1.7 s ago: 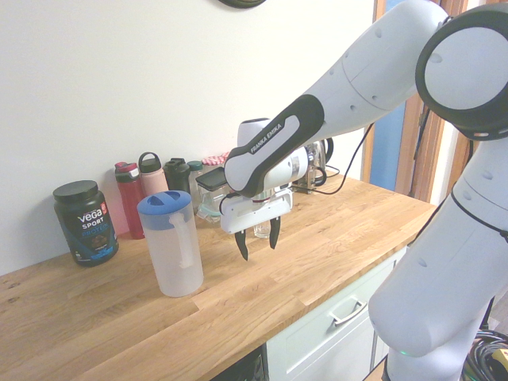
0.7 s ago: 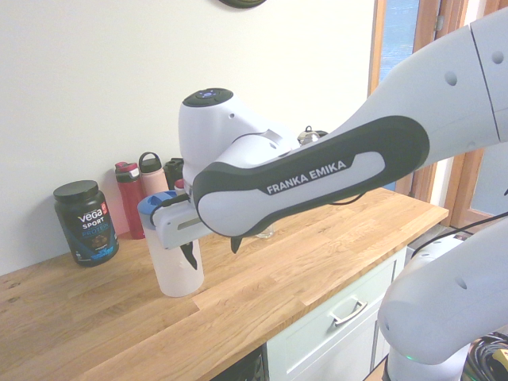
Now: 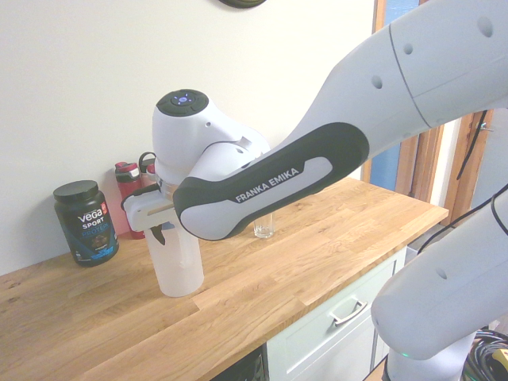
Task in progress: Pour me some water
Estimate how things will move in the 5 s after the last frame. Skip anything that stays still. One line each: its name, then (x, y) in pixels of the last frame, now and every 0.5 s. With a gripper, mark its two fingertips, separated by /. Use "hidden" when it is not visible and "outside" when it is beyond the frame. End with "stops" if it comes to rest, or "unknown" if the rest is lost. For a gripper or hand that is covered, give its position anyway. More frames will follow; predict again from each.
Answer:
translucent pitcher with blue lid: (171, 244) (171, 244) (171, 244) (175, 245) (205, 237) (258, 219) (311, 202) (327, 192) (328, 186) (327, 184) (323, 184)
robot gripper: (164, 245)/(200, 232) (166, 244)/(200, 231) (171, 244)/(195, 234) (178, 245)/(190, 239) (213, 234)/(221, 229) (270, 214)/(280, 209) (328, 193)/(338, 188) (346, 181)/(352, 177) (348, 172)/(351, 168) (343, 168)/(345, 164) (334, 166)/(336, 162)

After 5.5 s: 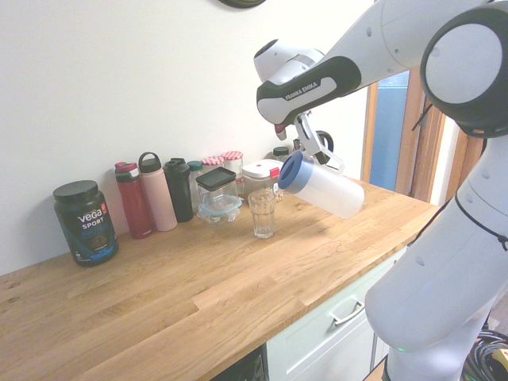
translucent pitcher with blue lid: (320, 184) (314, 180) (310, 178) (316, 183) (310, 193) (261, 196) (191, 207) (162, 224) (161, 230) (163, 234) (165, 236)
robot gripper: (323, 164)/(326, 160) (318, 160)/(321, 157) (314, 157)/(318, 154) (327, 163)/(331, 159) (324, 177)/(330, 173) (280, 190)/(289, 185) (214, 209)/(225, 204) (178, 222)/(187, 218) (174, 229)/(183, 225) (172, 233)/(183, 228) (170, 235)/(188, 228)

